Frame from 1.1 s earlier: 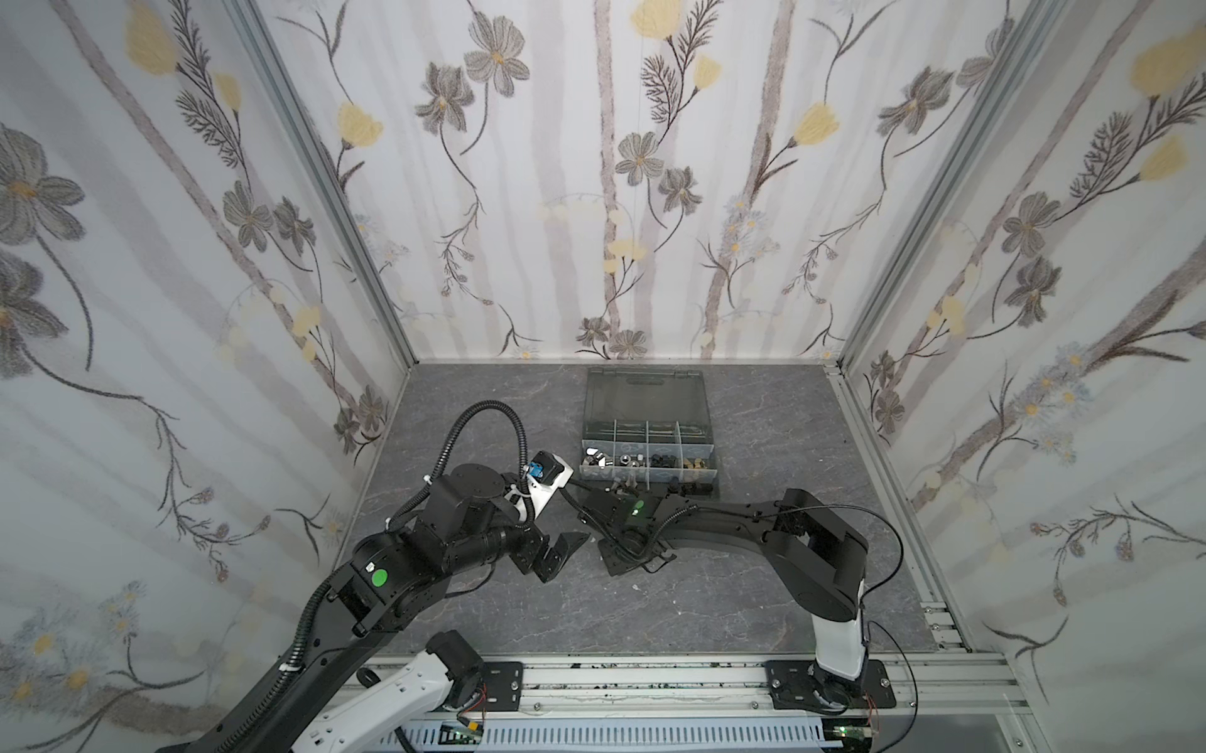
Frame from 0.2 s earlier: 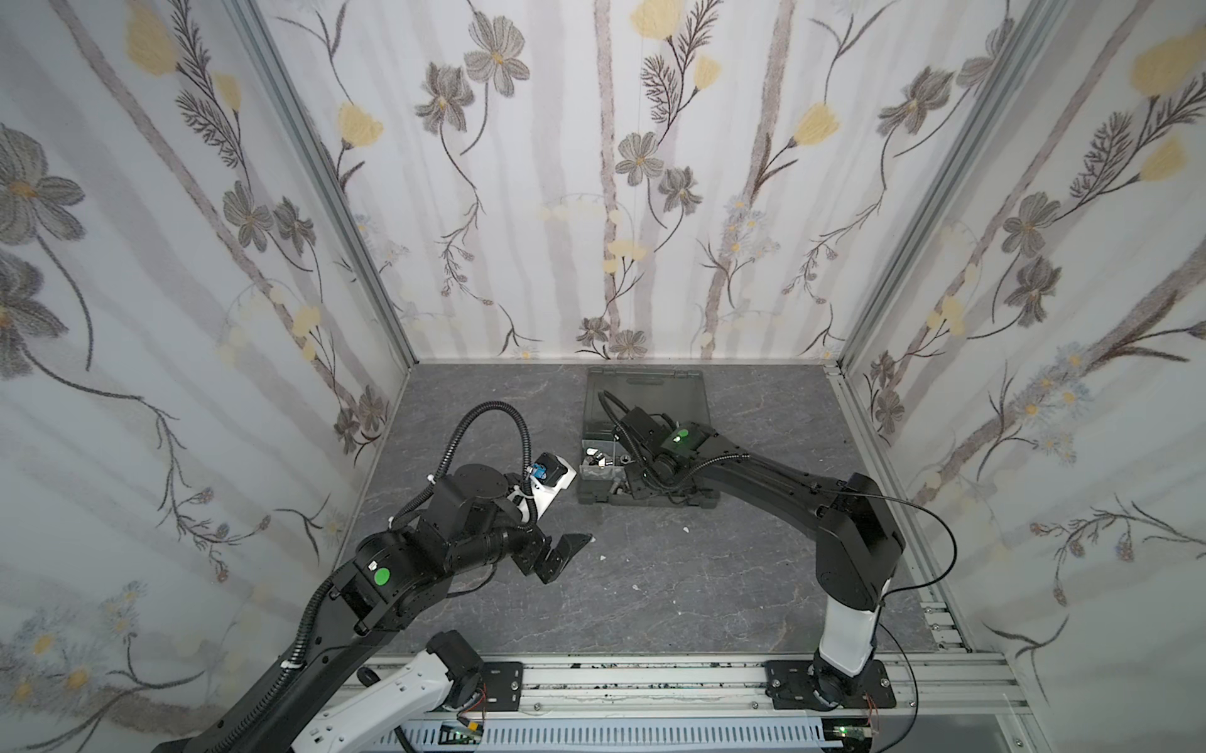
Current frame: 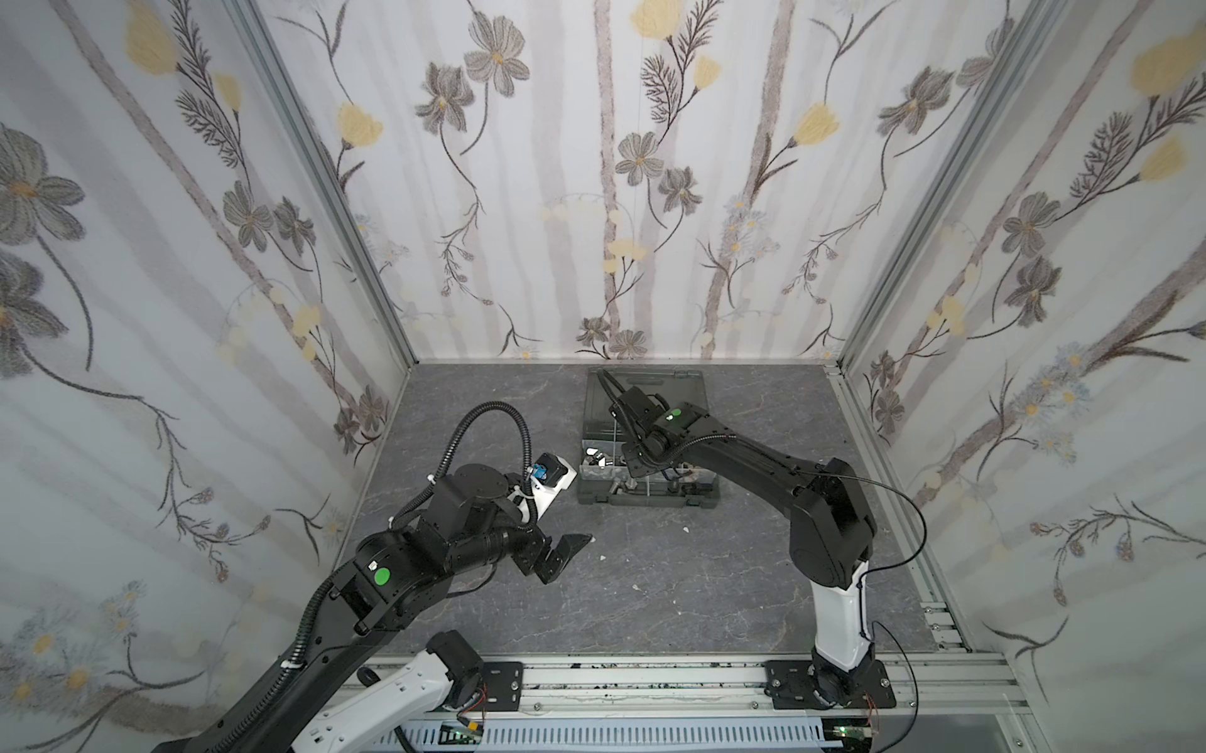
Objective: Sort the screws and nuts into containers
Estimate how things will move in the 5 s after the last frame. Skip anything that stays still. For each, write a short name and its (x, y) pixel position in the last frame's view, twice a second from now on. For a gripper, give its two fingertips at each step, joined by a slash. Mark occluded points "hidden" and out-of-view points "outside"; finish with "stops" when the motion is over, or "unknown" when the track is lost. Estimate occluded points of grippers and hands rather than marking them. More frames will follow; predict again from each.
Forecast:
left gripper: (594, 537)/(573, 535) (592, 537)/(573, 537) (591, 537)/(573, 537) (590, 535)/(571, 535) (588, 511)/(568, 513) (564, 433)/(550, 437) (503, 434)/(498, 442) (492, 445)/(485, 457) (495, 450)/(487, 463) (505, 451)/(499, 466) (507, 452)/(501, 467)
right gripper: (629, 469)/(635, 471) (626, 458)/(631, 460) (625, 459)/(631, 461) (627, 458)/(635, 460) (656, 454)/(664, 458) (715, 407)/(720, 421) (758, 404)/(760, 417) (764, 424)/(765, 441) (773, 437)/(771, 454) (776, 437)/(773, 454) (780, 444)/(777, 459)

